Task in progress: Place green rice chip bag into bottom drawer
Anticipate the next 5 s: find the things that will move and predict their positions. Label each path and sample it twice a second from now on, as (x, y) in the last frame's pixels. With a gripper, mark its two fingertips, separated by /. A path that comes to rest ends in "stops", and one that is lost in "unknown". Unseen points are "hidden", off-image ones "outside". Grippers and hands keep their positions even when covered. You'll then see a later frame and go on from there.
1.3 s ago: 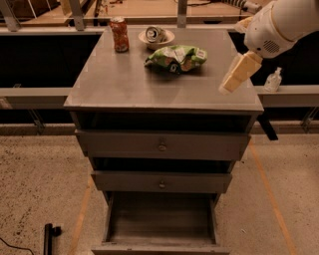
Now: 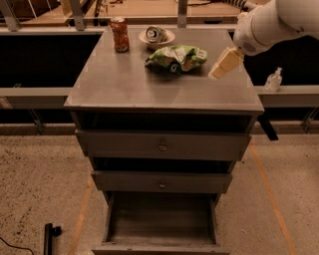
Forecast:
green rice chip bag: (176, 59) (176, 59) (176, 59) (176, 59) (175, 58) (173, 57) (169, 60) (174, 58) (190, 44) (188, 42) (186, 48)
robot gripper: (211, 77)/(238, 21) (206, 73)/(231, 21) (199, 69)/(221, 21) (194, 67)/(212, 22) (190, 66)/(204, 32) (185, 65)/(194, 43) (185, 64)/(190, 48) (193, 58)/(195, 45) (210, 42)/(212, 30) (208, 39)/(210, 27) (205, 44)/(208, 31)

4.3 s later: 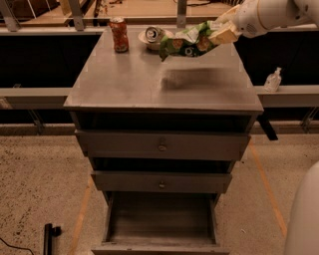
green rice chip bag: (189, 41) (187, 46) (182, 60) (176, 77) (170, 84) (166, 89) (159, 100) (159, 128) (166, 155) (170, 173) (167, 175)
robot gripper: (208, 38)/(211, 26) (206, 42)/(209, 29) (203, 57)/(206, 43) (197, 75)/(202, 62) (193, 83)/(198, 70) (189, 90)/(194, 77) (184, 107)/(189, 94) (183, 132)/(189, 120) (186, 150)/(192, 139) (188, 162)/(194, 152) (184, 166)/(191, 155)

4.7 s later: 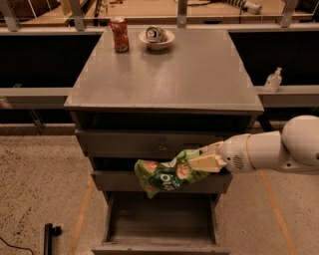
green rice chip bag: (170, 173) (166, 176) (163, 185) (160, 197) (162, 207) (164, 207) (164, 209) (164, 213) (167, 216) (170, 221) (175, 233)
robot gripper: (188, 162)/(194, 152) (182, 167)/(189, 157) (178, 177)/(184, 167) (174, 188)/(180, 180) (173, 199)/(179, 192) (175, 202)/(180, 196) (174, 205)/(179, 200) (173, 207)/(179, 203) (175, 210)/(180, 206) (176, 211)/(180, 208) (173, 211)/(175, 208)

